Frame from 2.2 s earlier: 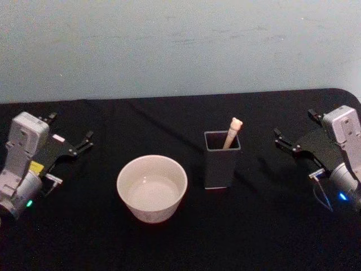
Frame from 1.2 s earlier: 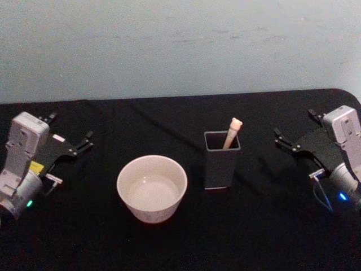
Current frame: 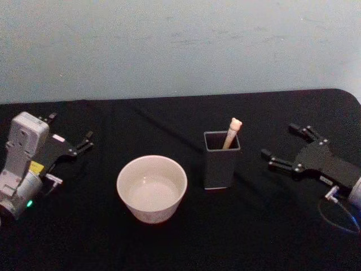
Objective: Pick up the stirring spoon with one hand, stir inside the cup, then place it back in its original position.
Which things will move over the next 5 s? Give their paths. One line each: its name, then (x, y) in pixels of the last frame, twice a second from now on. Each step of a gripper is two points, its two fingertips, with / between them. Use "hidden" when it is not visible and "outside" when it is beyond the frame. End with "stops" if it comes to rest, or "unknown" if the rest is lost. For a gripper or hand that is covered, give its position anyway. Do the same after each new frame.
metal spoon with cream handle: (225, 150) (225, 150) (225, 150) (225, 150) (225, 150) (225, 150) (225, 150) (226, 150) (226, 150) (229, 141) (234, 116)
robot's right gripper: (264, 152)/(291, 128) (241, 148)/(266, 125) (225, 135)/(250, 116) (221, 133)/(245, 116) (220, 132)/(245, 115) (221, 132)/(245, 115) (226, 128)/(239, 118) (231, 125)/(236, 121) (231, 125)/(236, 122) (233, 118)/(239, 114) (248, 86)/(254, 84)

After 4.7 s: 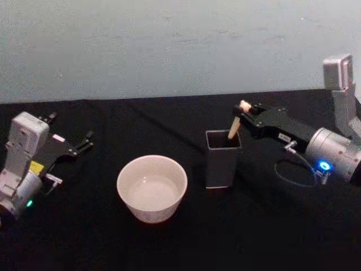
metal spoon with cream handle: (231, 136) (237, 103) (212, 93) (181, 125) (171, 160) (161, 177) (145, 179) (148, 162) (166, 157) (164, 169) (161, 180)
robot's right gripper: (238, 108)/(244, 104) (252, 72)/(258, 69) (227, 60)/(233, 58) (191, 92)/(197, 88) (173, 133)/(178, 127) (161, 149)/(166, 143) (143, 152)/(148, 147) (142, 130)/(148, 125) (166, 126)/(172, 121) (169, 149)/(174, 144) (151, 163)/(156, 157)

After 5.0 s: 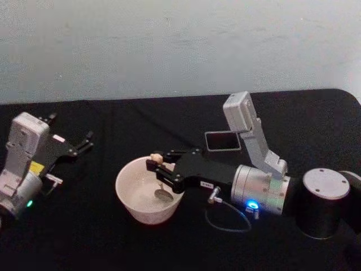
metal spoon with cream handle: (161, 180) (163, 169) (165, 157) (164, 151) (154, 164) (145, 177) (154, 161) (162, 154) (157, 167) (153, 169) (159, 152)
robot's right gripper: (151, 163)/(156, 157) (141, 155)/(146, 149) (145, 129)/(151, 124) (165, 124)/(171, 120) (161, 149)/(166, 144) (139, 149)/(144, 144) (141, 132)/(146, 127) (162, 127)/(167, 122) (160, 144)/(165, 139) (146, 141)/(151, 137) (154, 124)/(160, 121)

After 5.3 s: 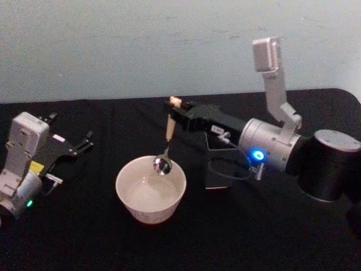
metal spoon with cream handle: (169, 137) (194, 120) (219, 112) (238, 107) (237, 113) (232, 126) (230, 133) (227, 140) (226, 145) (226, 147) (225, 150)
robot's right gripper: (169, 106)/(175, 103) (202, 83)/(207, 83) (235, 74)/(240, 74) (254, 72)/(259, 73) (249, 80)/(254, 82) (241, 95)/(246, 96) (235, 109)/(241, 110) (232, 118)/(237, 118) (232, 117)/(237, 117) (230, 117)/(238, 117) (224, 117)/(243, 117)

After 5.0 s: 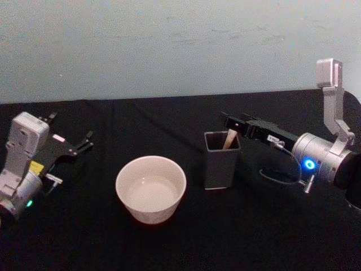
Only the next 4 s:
robot's right gripper: (224, 117)/(243, 117) (224, 104)/(250, 103) (264, 78)/(300, 73) (268, 130)/(302, 121) stops

